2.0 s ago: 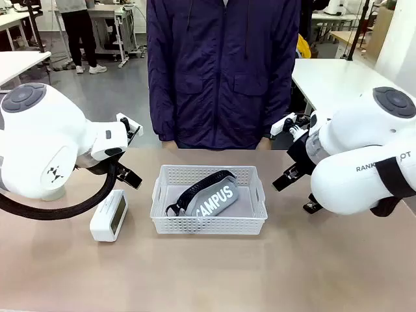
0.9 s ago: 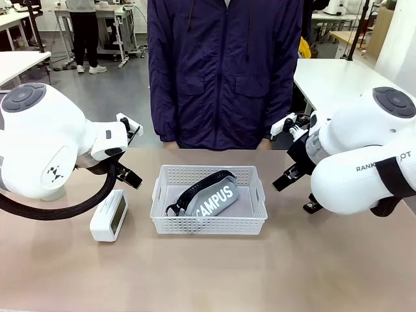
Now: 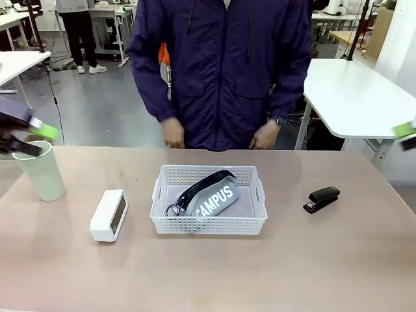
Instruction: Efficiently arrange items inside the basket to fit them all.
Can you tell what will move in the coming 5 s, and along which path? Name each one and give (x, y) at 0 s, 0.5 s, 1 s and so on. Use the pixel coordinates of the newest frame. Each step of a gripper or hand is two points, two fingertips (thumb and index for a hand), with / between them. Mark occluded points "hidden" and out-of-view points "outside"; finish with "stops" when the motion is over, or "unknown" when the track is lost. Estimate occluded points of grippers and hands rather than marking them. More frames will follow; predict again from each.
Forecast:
gray CAMPUS pencil pouch: (207, 197) (207, 192) (214, 187) (234, 194) (238, 196) stops
hand on the left: (183, 146)/(178, 151) (195, 155)/(183, 165) (210, 179)/(186, 194) (241, 188)/(229, 208) (203, 161)/(198, 171) outside outside outside (170, 156)/(166, 164) (173, 156)/(168, 164) (178, 155)/(173, 163)
hand on the right: (250, 147)/(255, 151) (226, 143)/(227, 154) (220, 157)/(226, 169) (232, 162)/(244, 176) (242, 153)/(249, 162) (245, 149)/(249, 156) (244, 151)/(248, 158) (244, 151)/(249, 159) (249, 151)/(253, 159) (253, 152)/(257, 159) (257, 152)/(261, 160)
robot's left gripper: (51, 134)/(39, 151) outside outside outside outside (98, 162)/(70, 175) (115, 180)/(84, 175) (119, 169)/(88, 166) (119, 173)/(89, 170) (117, 206)/(85, 203) (125, 220)/(93, 218)
robot's right gripper: (406, 146)/(400, 131) outside outside stops

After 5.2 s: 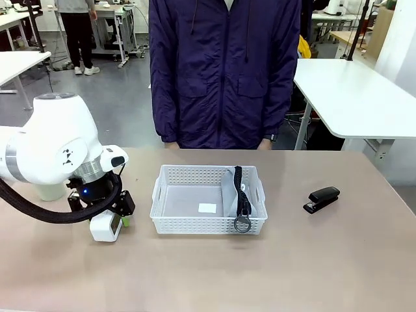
white digital clock: (109, 215) (109, 215) (109, 215) (109, 213) (94, 194) (61, 165) (49, 155) (86, 157) (158, 177) (184, 191) (191, 198)
robot's left gripper: (126, 224)/(95, 223) (124, 227)/(99, 226) (121, 227)/(105, 227) (122, 226)/(104, 226) (115, 205)/(96, 206) (74, 167)/(51, 170) (65, 164)/(42, 168) (103, 165)/(82, 164) (175, 193)/(159, 186) (197, 206)/(183, 198) (200, 217)/(188, 208)

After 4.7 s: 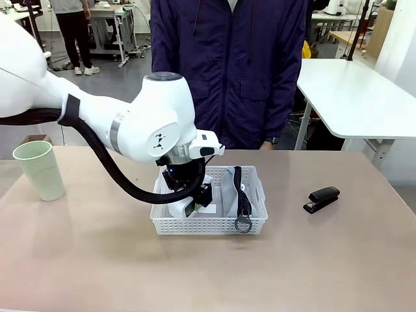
white digital clock: (190, 196) (191, 199) (191, 201) (191, 201) (191, 201) (191, 201) (191, 201) (208, 200) (217, 200) stops
hand on the left: outside outside outside outside outside (181, 146)/(176, 154) (177, 160)/(175, 173) (200, 186)/(199, 202) (203, 169)/(204, 184) (185, 144)/(186, 154) (171, 150)/(167, 157)
hand on the right: (260, 153)/(263, 161) (260, 153)/(263, 161) (259, 153)/(263, 161) (259, 153)/(263, 161) (259, 153)/(263, 161) (259, 149)/(263, 156) (218, 149)/(221, 160) (203, 154)/(214, 176) (202, 146)/(209, 166) (220, 141)/(220, 152) (243, 150)/(247, 157)
robot's left gripper: (200, 211)/(187, 203) (200, 217)/(188, 209) (201, 218)/(185, 207) (205, 215)/(183, 200) (201, 185)/(175, 174) (121, 141)/(96, 149) (34, 130)/(23, 160) stops

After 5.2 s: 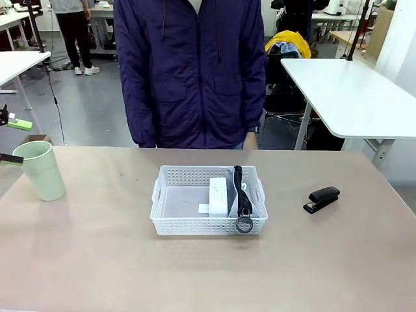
hand on the left: outside outside (164, 157)/(160, 164) (181, 154)/(177, 162) (190, 152)/(187, 161) (188, 151)/(184, 159) (187, 151)/(182, 159) (186, 151)/(181, 160) (185, 151)/(180, 160) stops
hand on the right: (244, 150)/(247, 158) (249, 151)/(252, 159) (250, 151)/(254, 159) (263, 151)/(266, 159) (268, 151)/(272, 159) (264, 151)/(268, 159) (261, 151)/(265, 159) stops
robot's right gripper: outside (373, 172)/(353, 170) (346, 187)/(319, 189) (346, 187)/(319, 189) (343, 184)/(326, 196) (332, 177)/(341, 200) (322, 183)/(337, 204) (318, 192)/(333, 212) (317, 197)/(332, 216) (319, 201)/(328, 213) (319, 203)/(326, 212)

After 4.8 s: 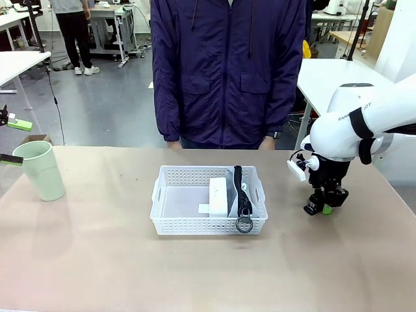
black stapler: (322, 201) (323, 201) (335, 193) (347, 184) (356, 177) (353, 180) (305, 182) (246, 185) (198, 188) (194, 194) (190, 201)
robot's right gripper: (320, 205)/(324, 209) (320, 203)/(326, 210) (322, 201)/(327, 209) (334, 182)/(336, 189) (356, 180)/(350, 183) (350, 182)/(345, 187) (331, 178)/(325, 182) (246, 183)/(235, 189) (197, 181)/(186, 187) (189, 182)/(179, 188) (193, 199)/(183, 206)

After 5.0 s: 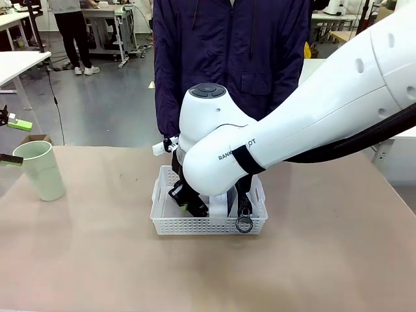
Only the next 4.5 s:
black stapler: (190, 201) (189, 205) (189, 207) (189, 207) (189, 207) (189, 207) (189, 207) (199, 203) (204, 201) (204, 201)
hand on the left: outside outside outside outside (181, 155)/(177, 162) (179, 141)/(175, 147) (180, 157)/(176, 172) (190, 183)/(189, 200) (194, 178)/(192, 191) (190, 147)/(189, 159)
hand on the right: outside outside outside outside (262, 153)/(266, 161) (255, 134)/(258, 140) (199, 146)/(197, 161) (176, 171)/(183, 194) (181, 165)/(184, 188) (217, 143)/(215, 156)
robot's right gripper: (193, 199)/(183, 206) (196, 200)/(180, 210) (198, 198)/(178, 212) (199, 190)/(175, 206) (222, 162)/(195, 174) (294, 163)/(274, 157) (357, 177)/(354, 149) (376, 183)/(380, 151) stops

